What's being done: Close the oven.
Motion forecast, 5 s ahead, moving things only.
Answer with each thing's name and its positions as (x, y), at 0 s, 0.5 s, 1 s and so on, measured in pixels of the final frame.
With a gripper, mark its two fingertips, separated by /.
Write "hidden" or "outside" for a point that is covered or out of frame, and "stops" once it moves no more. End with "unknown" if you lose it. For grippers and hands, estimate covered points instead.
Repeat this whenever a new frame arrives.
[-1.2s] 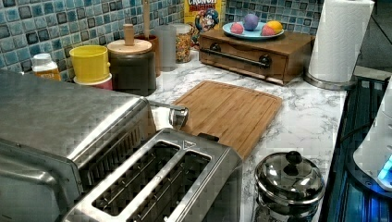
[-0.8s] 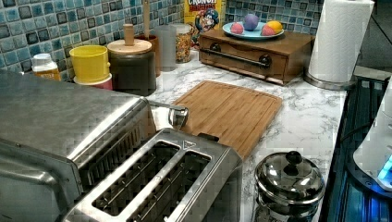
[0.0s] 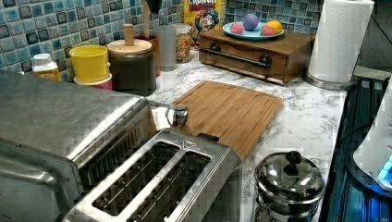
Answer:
toaster oven door: (124, 115) (124, 115) (124, 115) (124, 115) (124, 115) (124, 115) (124, 114) (124, 114) (124, 113) (122, 109) (114, 102)
black robot gripper: (157, 17)/(154, 15) (150, 48)/(146, 47) (153, 68)/(150, 67) (156, 87)/(152, 86) (153, 106)/(149, 105) (151, 110)/(148, 109) (149, 110)/(146, 108) (147, 109)/(143, 107) (145, 105)/(141, 104) (141, 95)/(138, 94) (119, 76)/(115, 75)

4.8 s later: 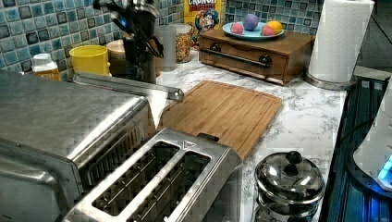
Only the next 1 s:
toaster oven door: (119, 105) (108, 101) (99, 101)
black robot gripper: (134, 84)/(130, 83) (100, 73)/(96, 72) (69, 59)/(64, 58)

